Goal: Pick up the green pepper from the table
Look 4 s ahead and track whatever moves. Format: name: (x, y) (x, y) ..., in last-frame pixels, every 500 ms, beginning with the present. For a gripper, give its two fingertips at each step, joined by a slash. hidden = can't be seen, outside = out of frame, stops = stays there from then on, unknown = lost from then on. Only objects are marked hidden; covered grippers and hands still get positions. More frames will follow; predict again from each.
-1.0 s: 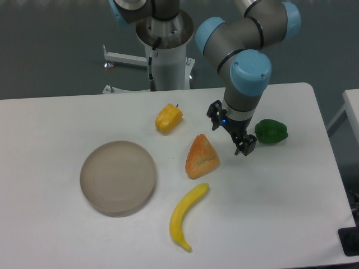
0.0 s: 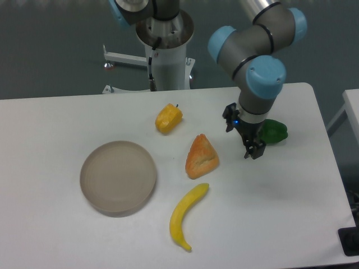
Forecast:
green pepper: (271, 132) (271, 132) (271, 132) (271, 132) (271, 131) (268, 129) (261, 132) (246, 136) (232, 141)
gripper: (245, 157)/(227, 133) (258, 155)/(253, 128) (271, 145)/(268, 119) (271, 141)/(269, 116) (268, 140)/(267, 116) (268, 131)/(266, 122) (263, 137)/(258, 128) (242, 144)/(235, 135) (238, 145)/(232, 136)

